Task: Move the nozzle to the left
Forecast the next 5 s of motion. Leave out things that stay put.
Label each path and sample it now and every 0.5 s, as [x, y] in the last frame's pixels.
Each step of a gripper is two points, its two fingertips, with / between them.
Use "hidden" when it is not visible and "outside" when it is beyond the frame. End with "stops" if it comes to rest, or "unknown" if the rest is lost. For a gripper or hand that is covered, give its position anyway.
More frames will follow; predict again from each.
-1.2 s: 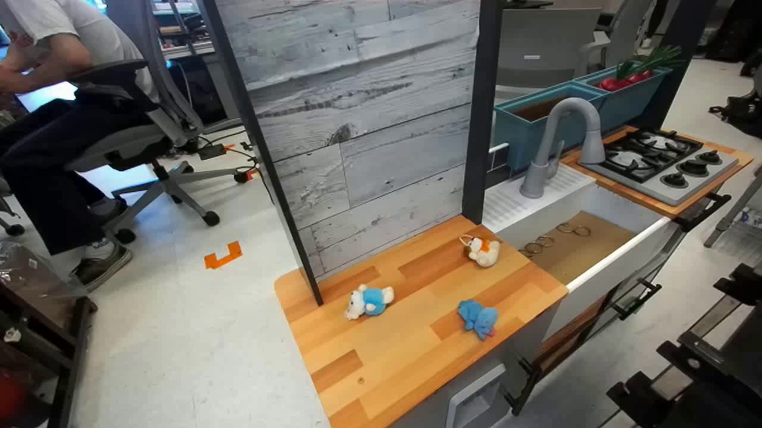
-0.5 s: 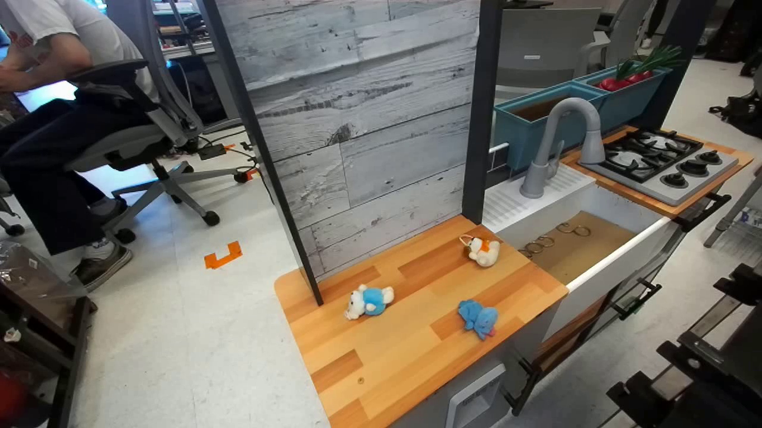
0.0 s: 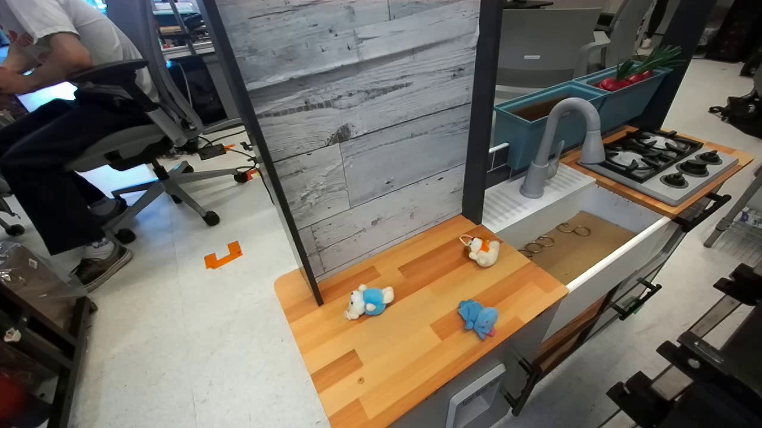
gray toy faucet nozzle: [562, 143] [562, 143] [562, 143] [562, 143] [562, 143] [562, 143] [562, 143] [562, 143] [555, 144] [545, 146] [543, 147]
gripper: outside outside [716, 22]/[684, 46] [635, 75]/[604, 99] [610, 115]/[581, 140] [604, 149]/[577, 175] [598, 168]/[576, 188] [595, 173]/[586, 182] [578, 184]/[578, 184] [528, 174]/[520, 182] [525, 159]/[503, 185]

